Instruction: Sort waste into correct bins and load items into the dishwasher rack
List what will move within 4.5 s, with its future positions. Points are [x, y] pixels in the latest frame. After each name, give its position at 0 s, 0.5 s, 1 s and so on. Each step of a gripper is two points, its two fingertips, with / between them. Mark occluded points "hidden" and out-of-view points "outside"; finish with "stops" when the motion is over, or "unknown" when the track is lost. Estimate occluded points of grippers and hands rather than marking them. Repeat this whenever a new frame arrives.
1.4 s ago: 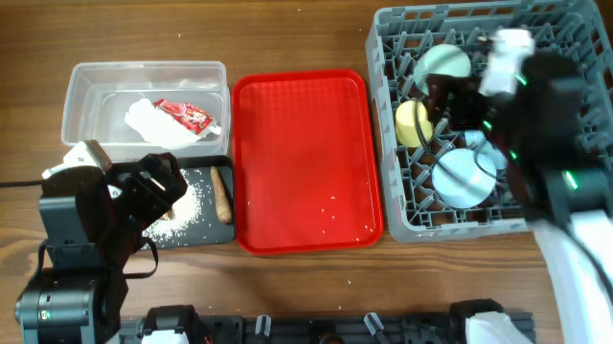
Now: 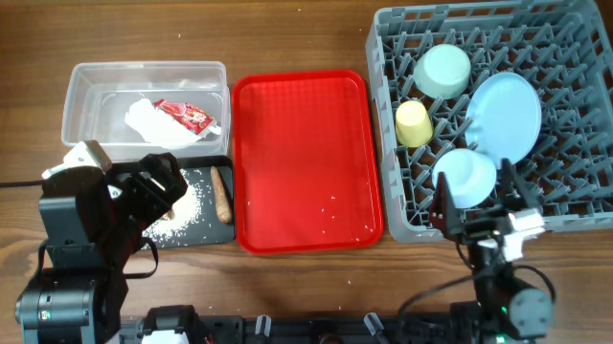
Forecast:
robot's left gripper: [129, 191]/[171, 157] [129, 191]/[171, 157] [129, 191]/[171, 157] [129, 191]/[171, 157] [109, 226]/[153, 197] [128, 206]/[167, 190] [140, 176]/[178, 168] [158, 189]/[193, 176] stops
robot's right gripper: [440, 172]/[498, 159] [416, 183]/[466, 171] stops

